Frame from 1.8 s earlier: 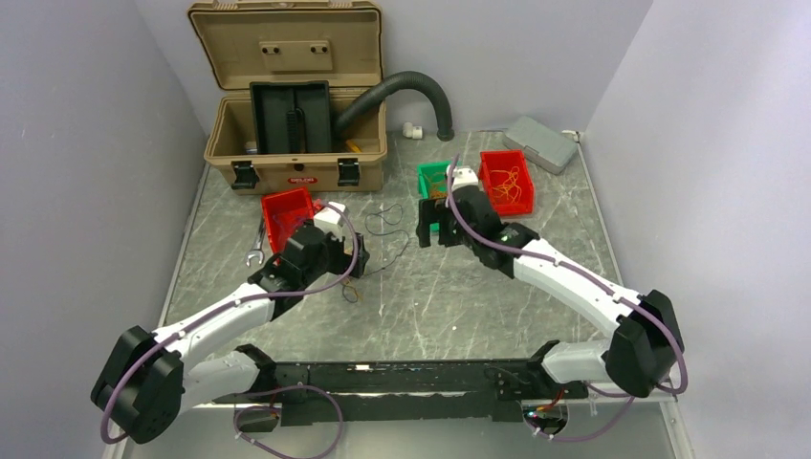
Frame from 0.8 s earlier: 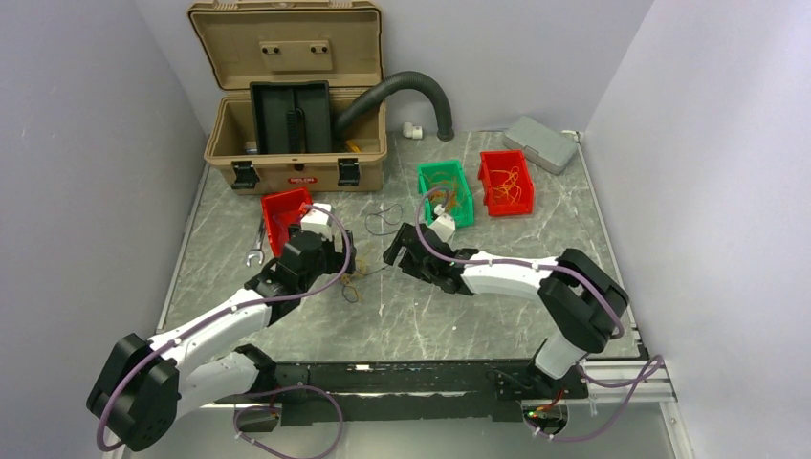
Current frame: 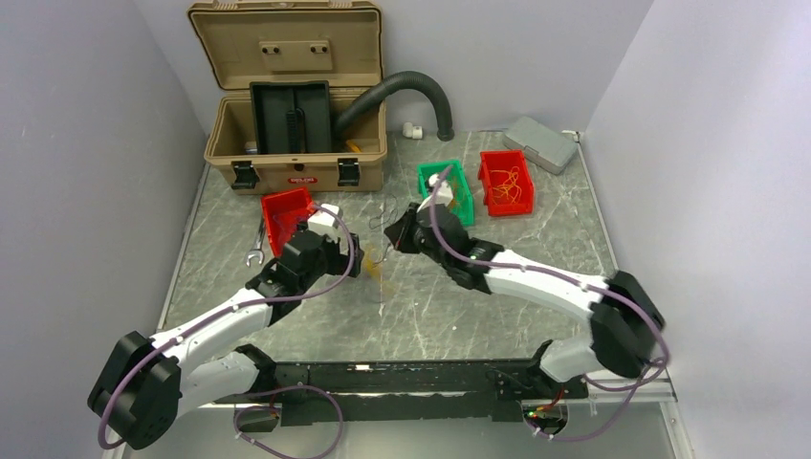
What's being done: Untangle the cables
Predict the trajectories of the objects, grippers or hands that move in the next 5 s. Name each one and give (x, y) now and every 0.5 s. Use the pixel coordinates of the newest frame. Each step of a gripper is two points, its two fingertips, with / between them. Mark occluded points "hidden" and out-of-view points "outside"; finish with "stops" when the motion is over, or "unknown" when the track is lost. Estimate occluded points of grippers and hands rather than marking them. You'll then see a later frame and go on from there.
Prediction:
thin purple cable: (383, 242) (398, 232) (400, 227) (391, 219) (383, 210) (361, 202) (317, 189) (298, 205) (297, 223) (295, 231) (301, 234)
thin yellow cable: (375, 273) (400, 264) (404, 273) (409, 276) (414, 279) stops
robot's left gripper: (330, 243)/(363, 252) (353, 250)/(381, 262) (362, 257)/(378, 264) (353, 256)/(376, 266) (340, 244)/(367, 255) (282, 226)/(319, 221) (253, 238)/(292, 226) (236, 242)/(276, 226) (236, 243)/(274, 227) (233, 246)/(268, 228) (238, 241)/(273, 224)
robot's right gripper: (386, 230)/(386, 230) (408, 195)/(409, 195) (447, 149)/(447, 149) (475, 125)/(476, 125) (426, 136)/(427, 136) (357, 134)/(357, 134) (300, 142)/(300, 142) (278, 152)/(278, 152) (278, 171)/(278, 171) (285, 199)/(285, 199) (294, 228)/(296, 226)

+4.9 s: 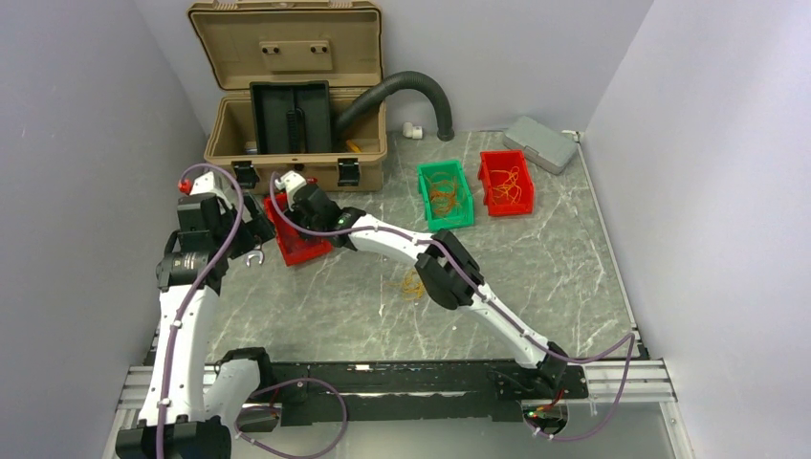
thin yellow cable: (417, 282) (417, 282) (417, 282) (417, 282) (430, 276) (446, 269) (495, 204) (509, 187) stops
robot's left gripper: (238, 242)/(272, 225) (248, 240)/(281, 225) (294, 241)/(325, 234) (325, 248)/(355, 248) (321, 246)/(351, 246) (321, 247)/(352, 247) (336, 249)/(366, 251) (336, 248)/(366, 252) (322, 243)/(355, 247) (299, 228)/(335, 232) (260, 239)/(298, 239)
robot's right gripper: (296, 226)/(296, 226) (283, 214)/(311, 193) (388, 247)/(420, 234) (412, 277)/(443, 273) (394, 282)/(426, 273) (430, 279)/(431, 279) (504, 177)/(505, 177) (506, 172)/(506, 172) (492, 171)/(517, 181) (505, 154)/(538, 163) (510, 213)/(545, 217)

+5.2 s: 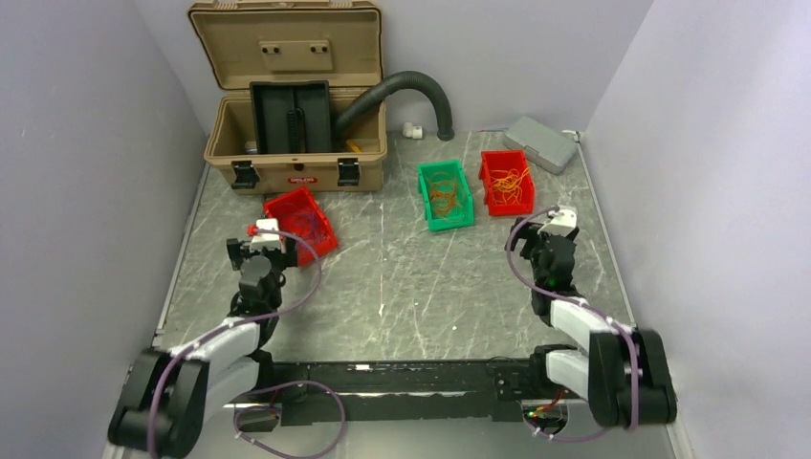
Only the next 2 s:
robot's left gripper: (246, 240)/(284, 237) (255, 223)/(284, 222) stops

